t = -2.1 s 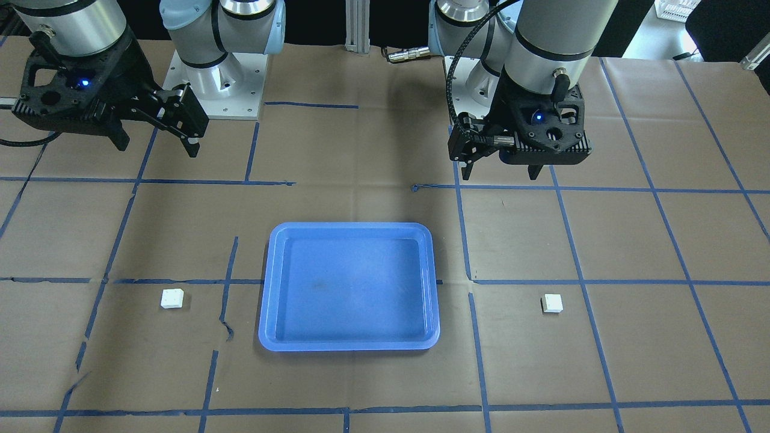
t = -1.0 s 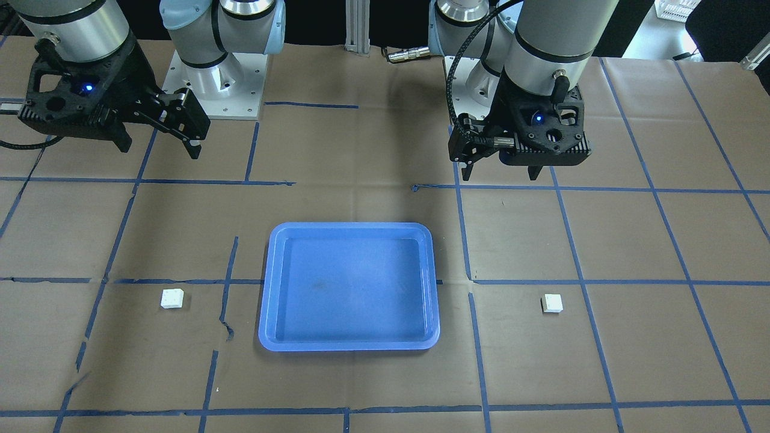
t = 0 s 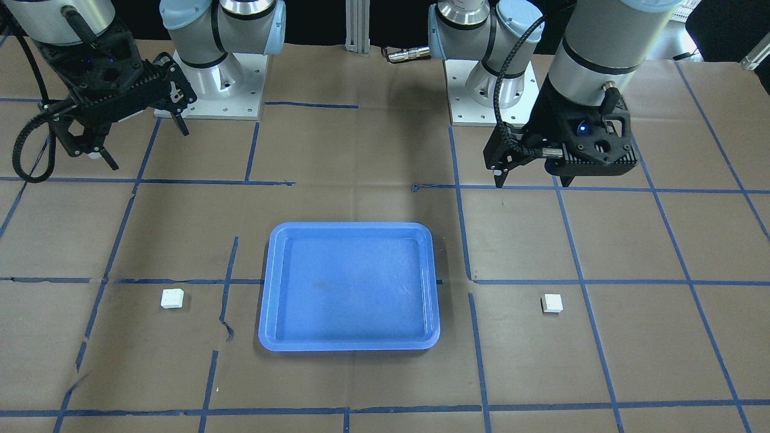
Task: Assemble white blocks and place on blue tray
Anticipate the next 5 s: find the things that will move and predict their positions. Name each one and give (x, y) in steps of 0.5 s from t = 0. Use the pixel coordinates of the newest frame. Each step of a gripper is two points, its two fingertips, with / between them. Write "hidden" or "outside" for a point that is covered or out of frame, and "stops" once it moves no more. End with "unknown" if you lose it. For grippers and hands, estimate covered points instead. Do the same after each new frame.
small white block: (552, 303) (552, 303) (552, 303) (552, 303) (552, 303) (552, 303) (553, 303) (555, 305) (513, 295) (457, 282) (408, 268)
robot's left gripper: (560, 183)/(501, 184) (595, 199)/(539, 198) (606, 216)/(554, 213) (596, 252)/(548, 250) (586, 282)/(541, 279) (574, 294)/(532, 291) (568, 299)/(533, 297) (561, 300)/(545, 299) (541, 299)/(524, 294) (467, 286)/(453, 275) (416, 275)/(411, 260)
robot's right gripper: (181, 134)/(118, 166) (120, 145)/(79, 195) (47, 167)/(24, 221) (68, 196)/(51, 249) (103, 236)/(93, 289) (132, 259)/(118, 306) (169, 272)/(159, 313) (172, 278)/(162, 318) (174, 287)/(166, 318) (177, 293)/(171, 317) (177, 296)/(172, 317)

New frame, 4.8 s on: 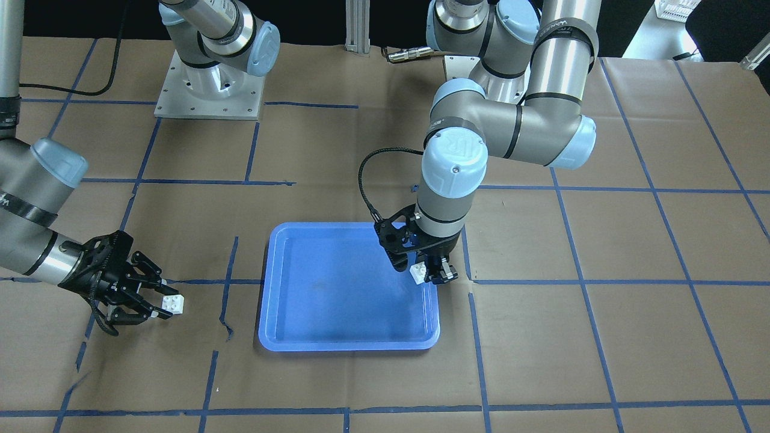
small white block: (173, 304) (173, 307) (161, 307) (158, 305) (187, 295) (215, 284) (247, 279) (283, 279) (318, 279) (341, 279) (342, 277)
small white block: (420, 273) (385, 259) (373, 269) (365, 277) stops
robot's left gripper: (431, 278)/(422, 264) (390, 267)/(389, 252) (371, 281)/(372, 266) (368, 287)/(369, 272) (365, 291)/(367, 260) (377, 273)/(378, 233) (411, 234)/(406, 188) (461, 200)/(440, 156) (504, 195)/(453, 167) (506, 190)/(445, 184) (504, 188)/(444, 185)
robot's right gripper: (177, 296)/(172, 316) (177, 298)/(173, 315) (170, 302)/(165, 318) (158, 294)/(152, 312) (194, 274)/(189, 291) (213, 269)/(208, 285) (268, 273)/(264, 289) (327, 274)/(323, 289) (342, 273)/(340, 288) (346, 271)/(344, 285) (347, 269)/(345, 283)

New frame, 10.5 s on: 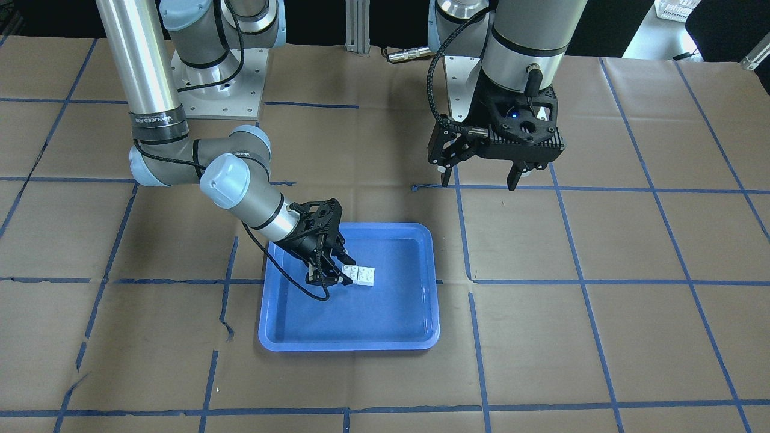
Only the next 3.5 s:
robot's left gripper: (506, 187)/(446, 183) (506, 187)/(446, 183) (507, 185)/(446, 181) (507, 184)/(447, 181) (509, 184)/(449, 181) (511, 185)/(450, 181) (512, 182)/(452, 179) (520, 167)/(460, 165)
robot's right gripper: (354, 265)/(351, 282) (354, 264)/(350, 285) (348, 261)/(334, 302) (304, 239)/(278, 281) (247, 222)/(195, 248) (196, 180)/(135, 187) (186, 133)/(122, 130) (188, 129)/(124, 123)

